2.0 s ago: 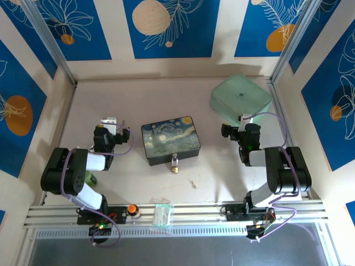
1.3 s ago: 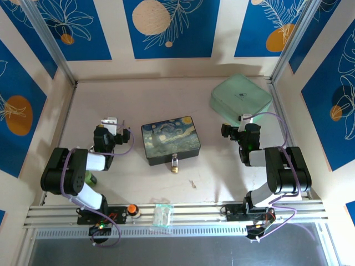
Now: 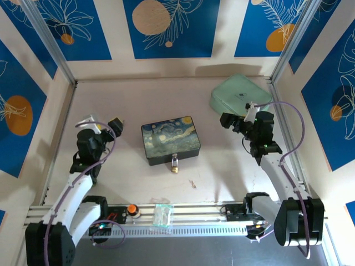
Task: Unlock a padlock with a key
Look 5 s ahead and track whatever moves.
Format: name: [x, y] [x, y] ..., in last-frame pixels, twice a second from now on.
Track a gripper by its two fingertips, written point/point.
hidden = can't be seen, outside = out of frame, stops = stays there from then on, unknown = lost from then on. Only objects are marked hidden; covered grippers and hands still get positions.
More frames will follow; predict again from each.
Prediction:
Starry Night tin box: [171, 140] [172, 137] [174, 134] [175, 131] [177, 127] stops
brass padlock: [175, 166] [175, 162] [176, 159] [177, 155] [178, 151] stops
left gripper: [122, 126]/[120, 124] [135, 132]/[134, 129] [148, 137]/[147, 135] [155, 136]/[155, 133] [159, 129]/[158, 126] [170, 150]/[170, 147] [179, 167]/[179, 164] stops
right gripper: [222, 122]/[222, 119] [211, 128]/[212, 125] [201, 133]/[201, 131] [197, 132]/[197, 129] [198, 125]/[198, 122] [195, 155]/[195, 151] [192, 181]/[191, 176] [192, 189]/[193, 181] [193, 189]/[195, 182] [193, 188]/[195, 185] [192, 183]/[192, 181]

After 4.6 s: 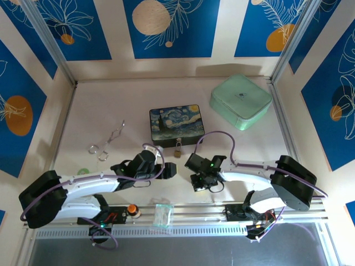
small metal key: hidden hidden hidden hidden hidden [184, 152] [182, 149] [178, 149] [177, 149] [177, 149] [180, 150]
left gripper: [176, 171]/[176, 168] [179, 169]/[179, 166] [182, 168]/[181, 164] [185, 167]/[183, 162] [184, 164]/[180, 159] [182, 151]/[177, 147] [178, 148]/[173, 142] stops
right gripper: [194, 187]/[195, 185] [191, 182]/[192, 180] [188, 177]/[189, 175] [186, 172]/[186, 170] [183, 169]/[183, 166] [186, 156]/[183, 148] [183, 151]/[181, 145] [180, 151]/[178, 146] [179, 151]/[177, 147] [179, 151]/[177, 148] [182, 153]/[180, 149]

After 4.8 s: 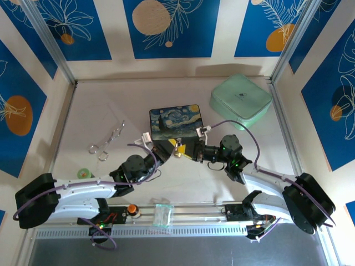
Starry Night tin box: [177, 126] [177, 126] [177, 126] [177, 126] [177, 126] [174, 126] [170, 127] stops
small metal key: [177, 149] [183, 151] [189, 153] [195, 155] [192, 158] [191, 160] [189, 160] [187, 160] [183, 161] [180, 161] [180, 160]
left gripper: [176, 146]/[172, 140] [178, 148]/[173, 144] [180, 151]/[174, 147] [181, 154]/[175, 151] [180, 152]/[176, 150] [180, 151]/[176, 148] [179, 152]/[177, 148] stops
right gripper: [179, 152]/[177, 148] [185, 154]/[184, 150] [191, 155]/[190, 152] [197, 157]/[197, 155] [194, 160]/[194, 158] [192, 163]/[193, 161] [190, 163]/[191, 161] [188, 163]/[189, 161] [184, 164]/[186, 161] [182, 163]/[182, 161] [181, 162]/[182, 160]

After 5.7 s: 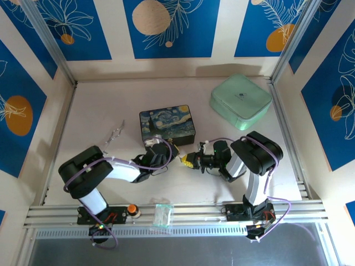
Starry Night tin box: [168, 127] [168, 127] [168, 127] [168, 126] [168, 127] [168, 127] [169, 128] [169, 128] [170, 129] [172, 131] [174, 132]
brass padlock: [174, 149] [174, 149] [174, 148] [175, 147] [175, 147] [176, 148] [176, 149] [176, 149] [177, 150] [177, 153] [178, 155]
left gripper: [177, 153]/[177, 147] [177, 153]/[177, 147] [178, 152]/[177, 146] [179, 151]/[178, 145] [179, 151]/[179, 145] [179, 152]/[179, 146] [179, 152]/[179, 147] [180, 153]/[179, 147] [180, 155]/[180, 149] [180, 157]/[181, 152] [181, 160]/[182, 155]
right gripper: [181, 161]/[183, 158] [181, 160]/[183, 157] [180, 159]/[182, 156] [180, 159]/[182, 156] [181, 159]/[183, 156] [180, 159]/[183, 155] [180, 158]/[183, 155] [181, 158]/[183, 156] [182, 159]/[184, 155] [184, 159]/[187, 155] [187, 160]/[189, 154]

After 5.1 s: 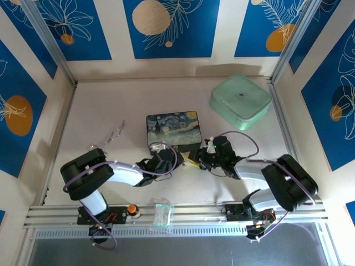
small metal key: [184, 163] [182, 165] [181, 167] [180, 168] [181, 167] [181, 166] [182, 166] [180, 166] [177, 168] [174, 168] [173, 169]
left gripper: [181, 161]/[182, 156] [180, 162]/[181, 156] [179, 163]/[180, 157] [178, 163]/[179, 158] [179, 163]/[180, 158] [180, 163]/[180, 158] [180, 163]/[181, 157] [178, 163]/[179, 158] [175, 165]/[176, 160] [172, 165]/[174, 160] [171, 166]/[174, 161]
right gripper: [187, 160]/[189, 154] [184, 164]/[184, 159] [181, 169]/[183, 164] [178, 173]/[182, 167] [180, 171]/[182, 166] [181, 169]/[182, 165] [182, 167]/[182, 164] [184, 165]/[184, 161] [189, 158]/[189, 155] [192, 154]/[192, 152] [192, 154]/[192, 151]

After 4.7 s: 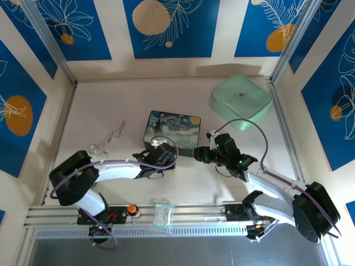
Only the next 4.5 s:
Starry Night tin box: [172, 134] [170, 135] [168, 137] [167, 137] [168, 137] [168, 139] [169, 140] stops
left gripper: [172, 165]/[174, 160] [171, 166]/[173, 161] [169, 167]/[171, 162] [170, 168]/[172, 163] [175, 167]/[176, 162] [177, 167]/[177, 162] [179, 169]/[180, 164] [182, 171]/[183, 166] stops

